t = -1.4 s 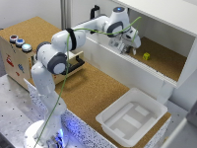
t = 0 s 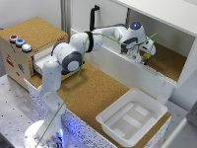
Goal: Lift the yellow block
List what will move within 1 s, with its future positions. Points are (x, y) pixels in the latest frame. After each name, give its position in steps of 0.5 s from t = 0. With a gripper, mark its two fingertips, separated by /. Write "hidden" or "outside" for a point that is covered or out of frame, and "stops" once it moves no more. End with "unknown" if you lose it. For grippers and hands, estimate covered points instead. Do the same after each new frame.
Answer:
gripper: (149, 54)/(139, 50) (151, 55)/(141, 51) (150, 55)/(144, 52)

